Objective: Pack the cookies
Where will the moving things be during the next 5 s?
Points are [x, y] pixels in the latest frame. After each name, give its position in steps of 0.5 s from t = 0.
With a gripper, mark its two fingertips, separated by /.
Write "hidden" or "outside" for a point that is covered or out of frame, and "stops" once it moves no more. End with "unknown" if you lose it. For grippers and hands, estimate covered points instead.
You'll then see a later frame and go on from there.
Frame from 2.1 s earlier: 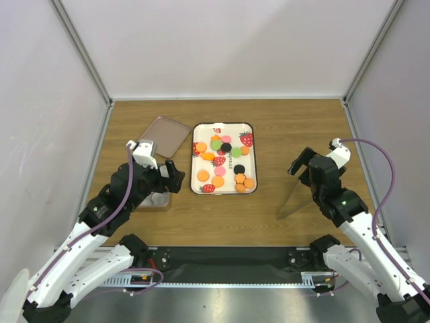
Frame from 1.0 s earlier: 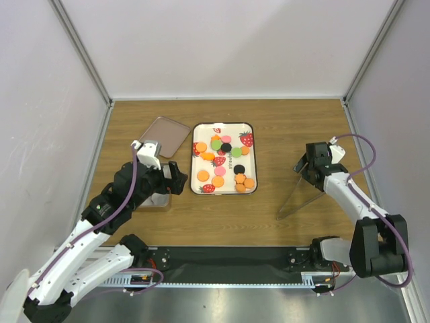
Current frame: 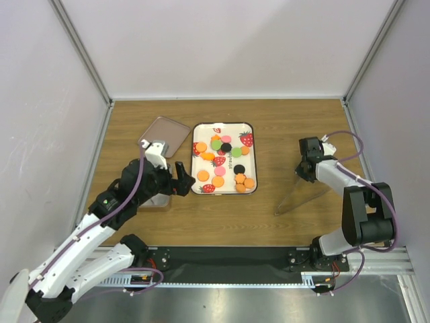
metal tongs: [302, 192] [274, 150] [232, 143] [226, 140] [221, 139] [222, 142] [225, 143] [225, 140] [222, 140] [221, 139] [218, 138]
robot's left gripper: [173, 175]/[194, 179] [209, 165]/[222, 163] [225, 160]/[230, 157] [228, 160]/[229, 157] [228, 161]/[228, 157] [225, 159]/[225, 157] [224, 161]/[225, 159] [224, 161]/[225, 159] [224, 162]/[225, 160] [223, 160]/[224, 158] [220, 158]/[222, 157]
robot's right gripper: [303, 175]/[303, 175] [274, 128]/[274, 128] [231, 119]/[231, 119] [225, 117]/[225, 117] [221, 117]/[221, 117] [224, 121]/[224, 121] [233, 122]/[233, 122] [234, 119]/[234, 119] [229, 118]/[229, 118] [227, 119]/[227, 119] [233, 123]/[235, 123]

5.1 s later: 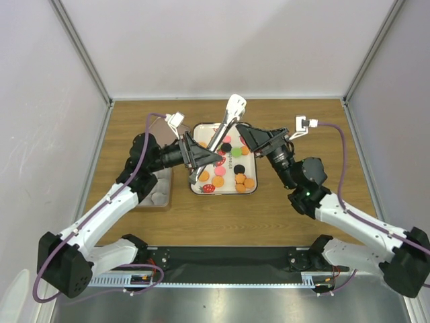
metal tongs: [218, 138] [211, 145] [201, 159] [197, 170] [200, 181] [204, 184] [206, 186] [209, 187] [210, 186] [210, 185] [204, 178]
robot's left gripper: [219, 158]/[222, 157] [206, 161]/[213, 160] [192, 175]/[202, 175] [192, 184]/[202, 185] [192, 195]/[203, 198] [197, 195]/[206, 198] [197, 196]/[206, 200] [197, 197]/[205, 201] [196, 197]/[204, 202] [197, 194]/[204, 197] [197, 185]/[203, 189]
robot's right gripper: [238, 124]/[241, 125] [256, 135]/[269, 141] [269, 143]/[284, 148] [264, 148]/[278, 151] [264, 150]/[279, 153] [264, 151]/[279, 154] [265, 154]/[280, 156] [266, 154]/[280, 156] [266, 154]/[281, 156] [266, 152]/[280, 154] [265, 148]/[278, 149]

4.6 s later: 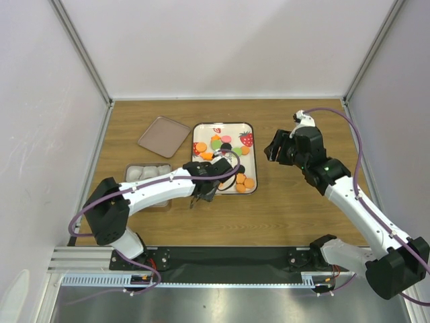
metal tongs: [210, 184] [201, 176] [167, 174] [143, 176] [138, 179] [138, 181] [138, 182] [138, 181] [142, 180] [175, 180] [192, 186]
robot's left gripper: [198, 191]/[205, 194] [193, 184]/[200, 187] [160, 180]/[168, 181] [139, 189]/[147, 187] [137, 197]/[144, 194] [137, 199]/[144, 196] [137, 197]/[144, 194] [136, 197]/[145, 192] [136, 194]/[146, 189] [173, 187]/[185, 188] [181, 200]/[194, 202]
robot's right gripper: [266, 150]/[279, 151] [264, 147]/[277, 148] [258, 148]/[271, 149] [255, 149]/[266, 150] stops

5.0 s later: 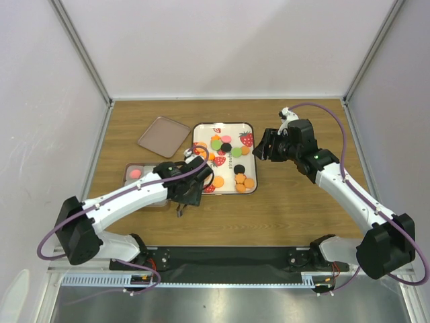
metal tongs: [192, 187] [194, 188] [196, 189] [195, 190] [192, 183] [174, 179] [148, 182] [147, 183] [148, 184] [158, 182] [181, 178]
robot's left gripper: [182, 200]/[194, 202] [185, 201]/[197, 204] [185, 202]/[196, 204] [184, 204]/[193, 207] [186, 197]/[194, 199] [166, 185]/[174, 185] [145, 196]/[153, 194] [145, 198]/[153, 195] [145, 200]/[154, 196] [145, 199]/[156, 195] [164, 184]/[176, 183]

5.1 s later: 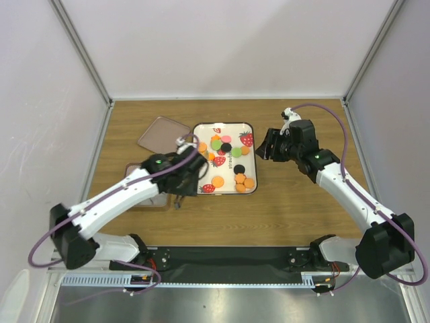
metal tongs: [187, 177] [206, 186] [210, 190] [210, 193] [208, 194] [190, 175] [166, 179] [159, 183] stops
orange round cookie: [218, 181] [218, 181] hidden hidden hidden hidden [162, 164] [163, 166] stops
robot's left gripper: [180, 190]/[192, 191] [195, 198]/[208, 202] [197, 202]/[209, 207] [195, 204]/[206, 209] [195, 205]/[203, 209] [183, 189]/[191, 190] [156, 190]/[164, 189] [156, 197]/[164, 195] stops

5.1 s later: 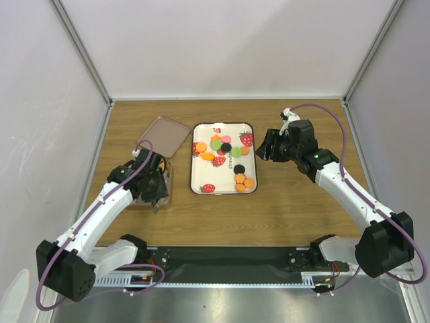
metal tongs: [160, 185] [159, 184] [182, 173] [219, 182] [229, 180] [231, 180] [231, 180] [228, 177] [216, 169] [186, 177] [156, 193]
robot's left gripper: [156, 199]/[165, 196] [155, 197]/[165, 194] [180, 185]/[192, 185] [209, 195]/[220, 198] [216, 192]/[227, 196] [217, 191]/[227, 195] [217, 191]/[226, 196] [216, 189]/[224, 193] [208, 181]/[215, 184] [177, 188]/[185, 189] [147, 206]/[155, 205]
robot's right gripper: [257, 152]/[267, 152] [256, 152]/[267, 153] [261, 150]/[272, 151] [264, 148]/[275, 150] [264, 147]/[276, 149] [265, 147]/[277, 148] [265, 147]/[277, 148] [265, 147]/[277, 148] [265, 146]/[277, 148] [264, 147]/[276, 148] [262, 148]/[273, 149]

